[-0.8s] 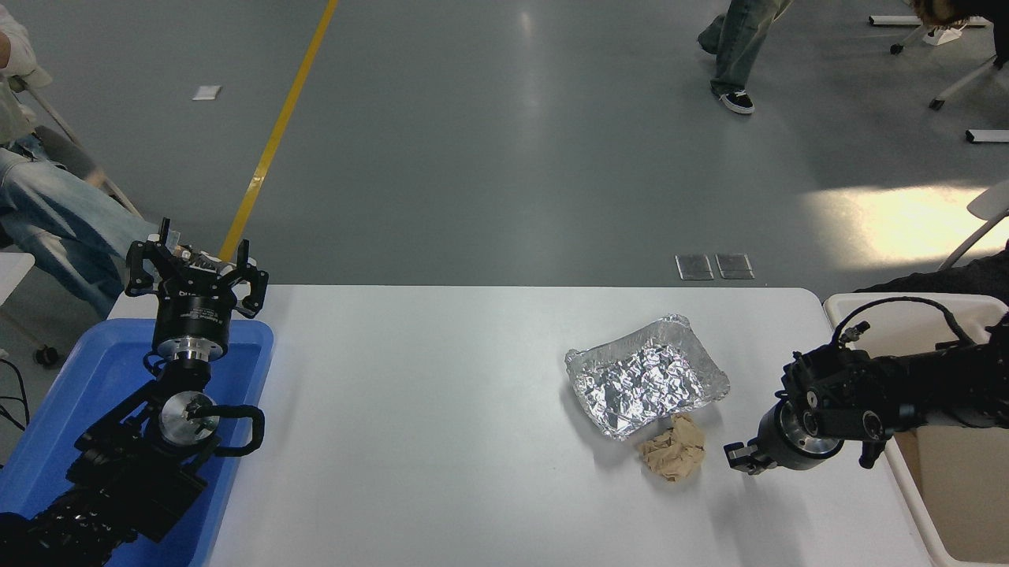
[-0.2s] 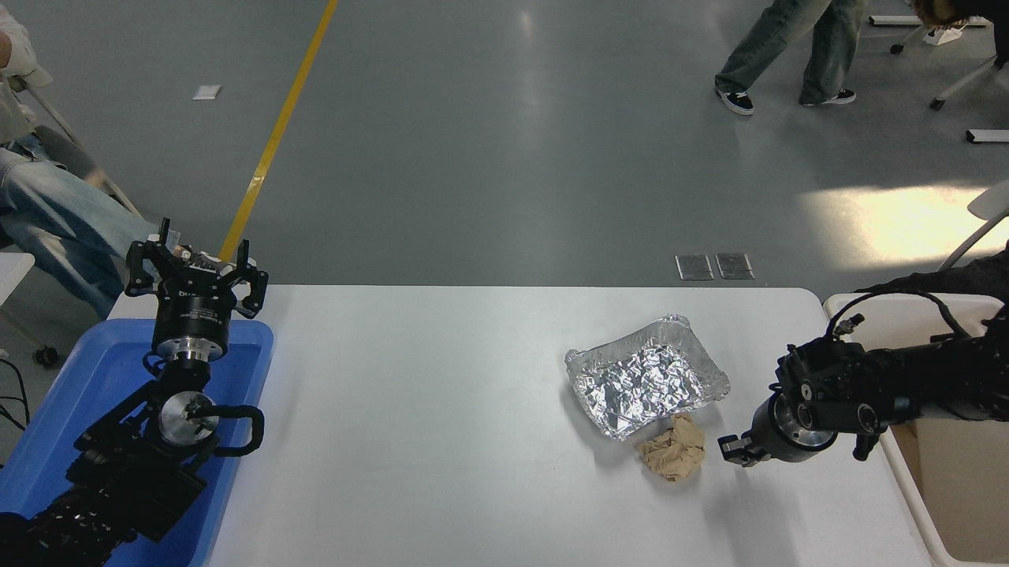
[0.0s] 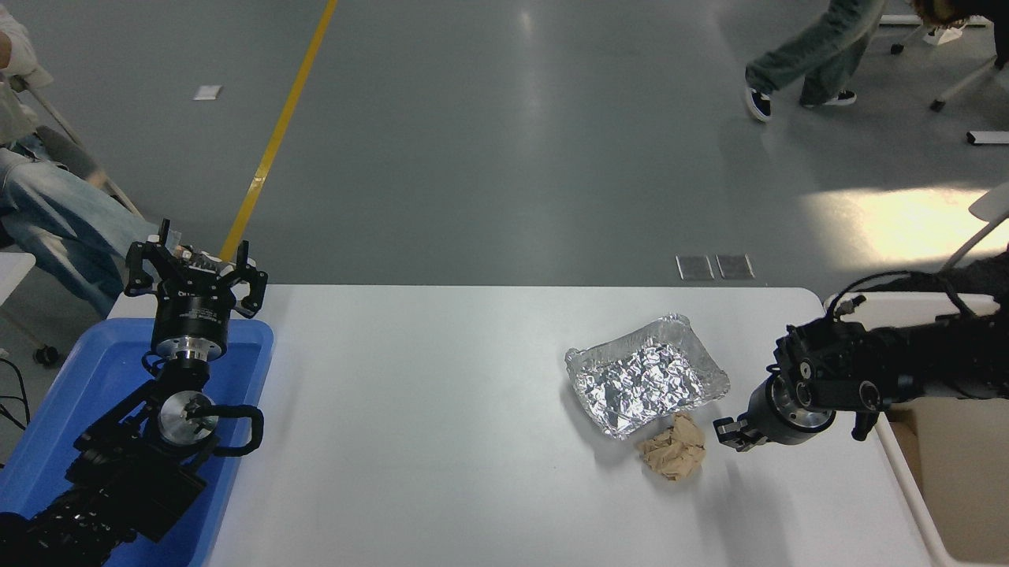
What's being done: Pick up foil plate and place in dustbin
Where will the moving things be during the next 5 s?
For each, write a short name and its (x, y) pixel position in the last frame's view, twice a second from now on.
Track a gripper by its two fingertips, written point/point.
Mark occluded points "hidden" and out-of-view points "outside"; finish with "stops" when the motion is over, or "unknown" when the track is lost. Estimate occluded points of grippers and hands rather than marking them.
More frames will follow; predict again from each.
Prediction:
silver foil plate: (646, 376) (646, 376) (646, 376) (646, 376) (646, 376) (646, 376) (646, 376) (646, 376) (630, 376) (638, 344) (703, 249)
robot's right gripper: (743, 442)/(743, 442) (727, 348)/(797, 346) (752, 281)/(834, 274) (749, 270)/(836, 257) (707, 260)/(785, 254) (682, 273)/(744, 270) (672, 333)/(729, 333) (678, 350)/(716, 352) (692, 356)/(692, 356) (699, 321)/(699, 321) (791, 207)/(791, 207)

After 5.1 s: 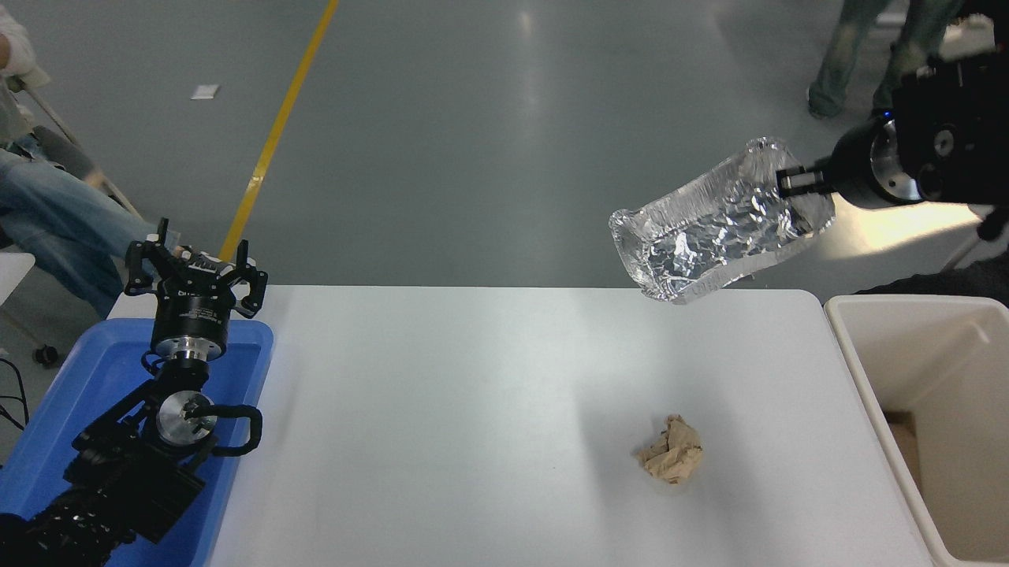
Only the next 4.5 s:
silver foil plate: (722, 222) (775, 191) (944, 193) (1002, 302) (946, 384) hidden hidden hidden hidden hidden
robot's right gripper: (807, 181)/(807, 181) (864, 142)/(864, 142) outside outside outside (1005, 409)/outside (983, 317)/outside (791, 229)/(860, 247) (684, 340)/(760, 341) unknown

